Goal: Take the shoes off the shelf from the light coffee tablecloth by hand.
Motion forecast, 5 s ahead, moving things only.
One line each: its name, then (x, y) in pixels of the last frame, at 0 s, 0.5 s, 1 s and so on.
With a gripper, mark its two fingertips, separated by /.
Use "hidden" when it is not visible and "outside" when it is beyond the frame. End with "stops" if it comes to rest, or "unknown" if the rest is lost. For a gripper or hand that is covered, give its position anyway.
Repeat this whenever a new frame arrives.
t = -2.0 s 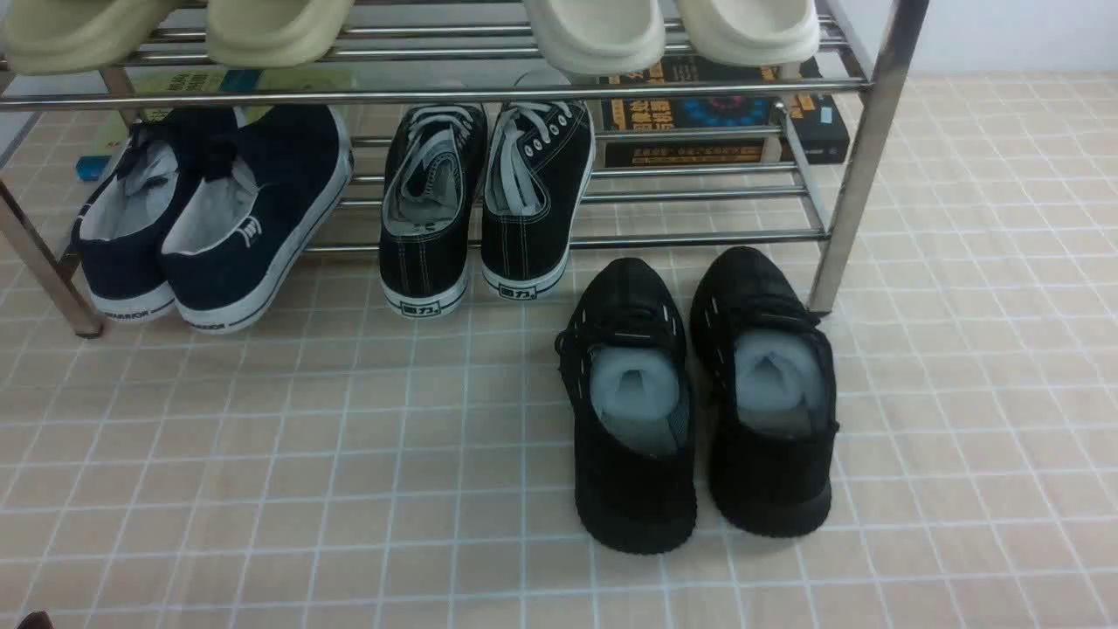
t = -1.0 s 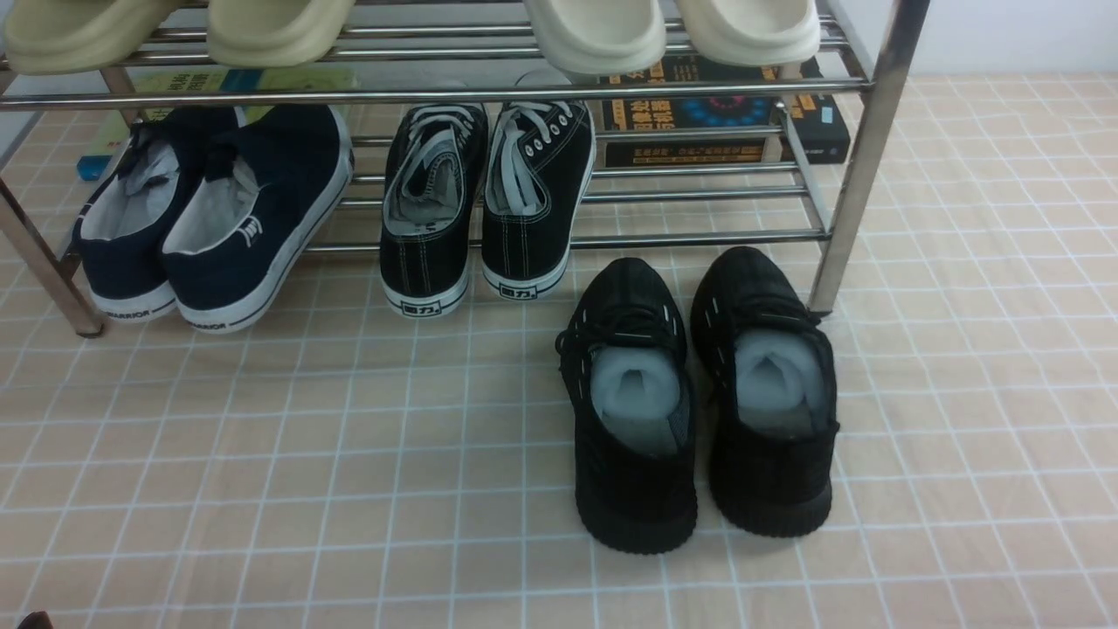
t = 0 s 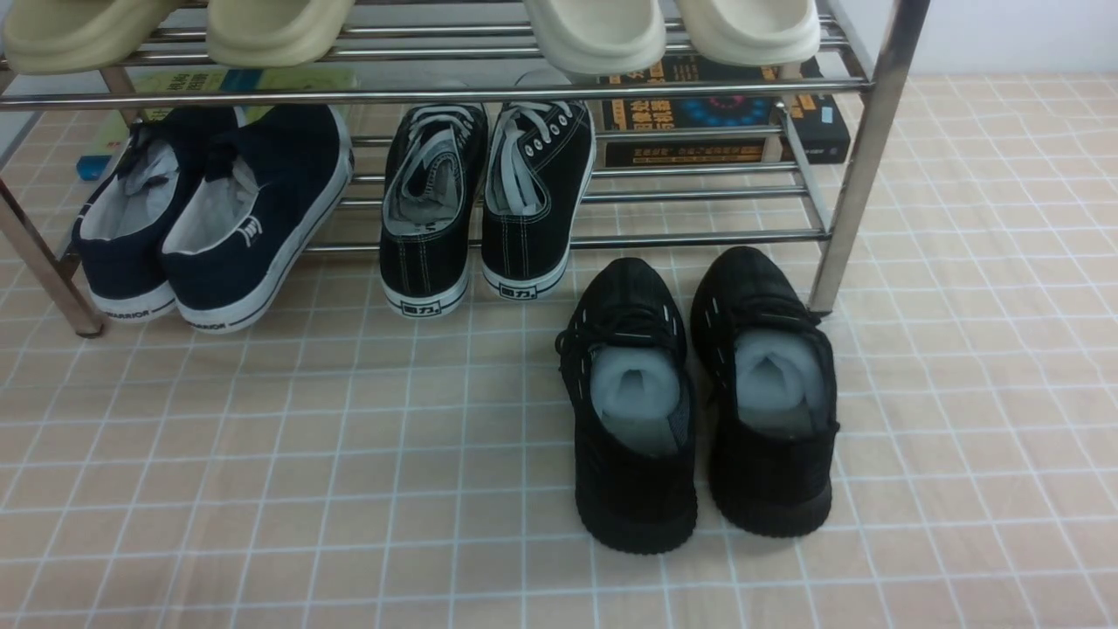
navy canvas slip-on shoe: (154, 213) (154, 213) (154, 213) (154, 213) (154, 213) (154, 213) (154, 213) (155, 213) (123, 210) (79, 215) (73, 375)
robot's left gripper: outside outside/(14, 573) (5, 546)/outside outside (6, 415)/(8, 414) (47, 265)/(49, 264) (48, 208)/(81, 197) (82, 261)/(129, 244) (78, 256)/(85, 254) outside outside

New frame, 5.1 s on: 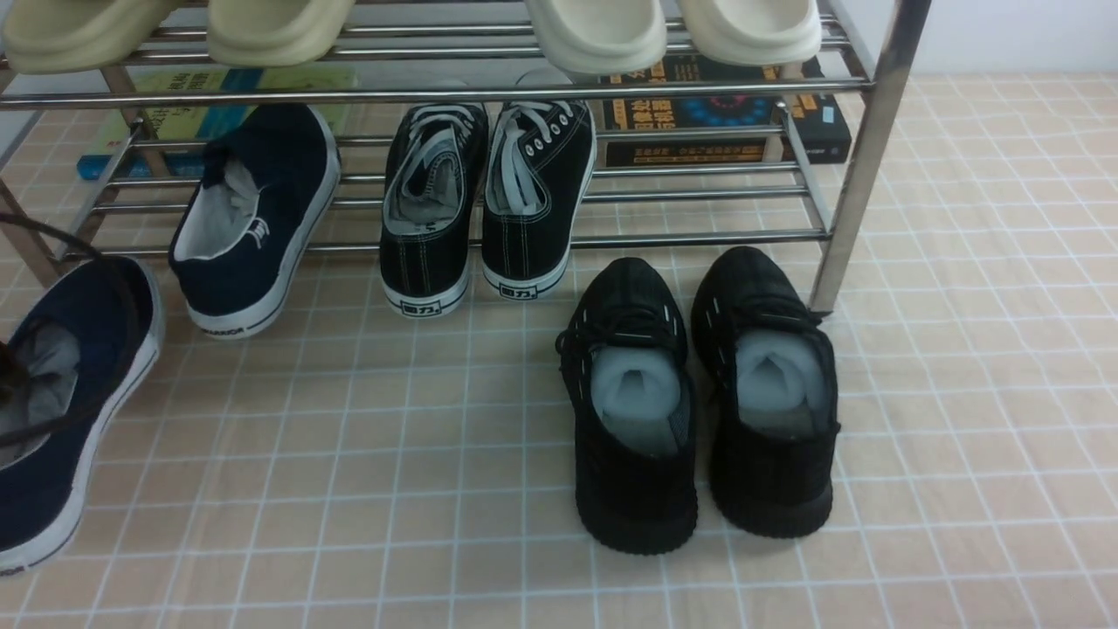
navy canvas slip-on shoe: (73, 414) (105, 454) (108, 462) stops
navy canvas slip-on shoe: (255, 218) (255, 218) (255, 218) (255, 218) (255, 218) (255, 219) (250, 236) (233, 305) (239, 366) (245, 390) (251, 406)
robot's left gripper: outside (3, 513)/(12, 508) outside/(2, 426) outside (130, 233)/(158, 227) (156, 256)/(209, 243) (181, 263)/(185, 263) (130, 306)/(134, 305) (178, 441)/(182, 439) (169, 481)/(173, 480) (186, 446)/(190, 444)

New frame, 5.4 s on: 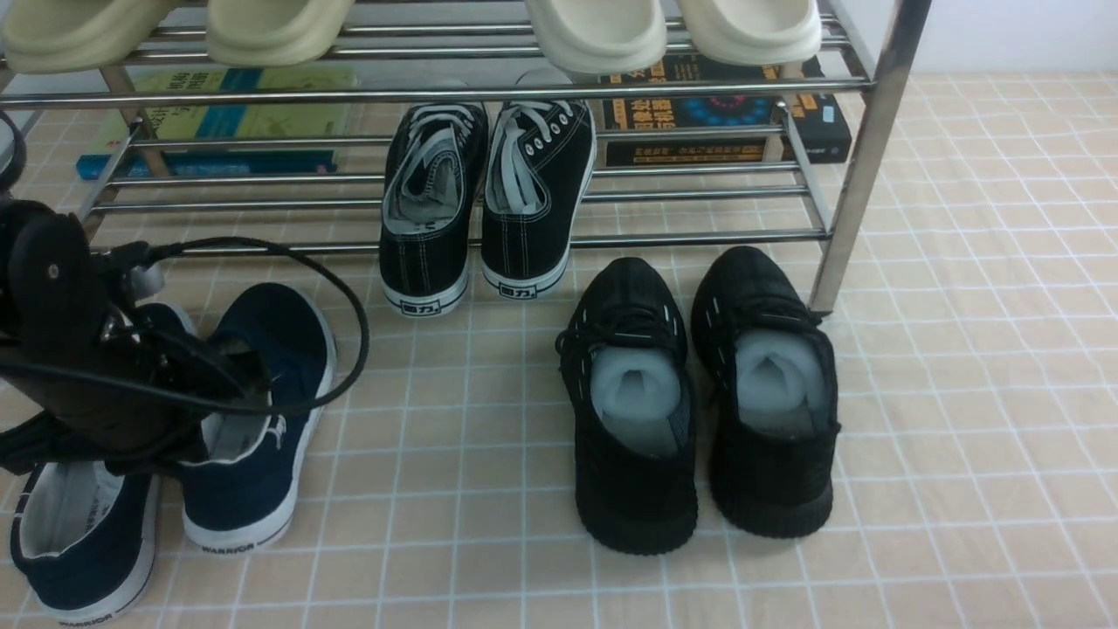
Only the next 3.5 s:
robot's left gripper: (190, 460)/(196, 458) (150, 434)/(196, 419) outside (88, 521)/(88, 521) (73, 544)/(75, 544) (81, 558)/(85, 557) outside outside

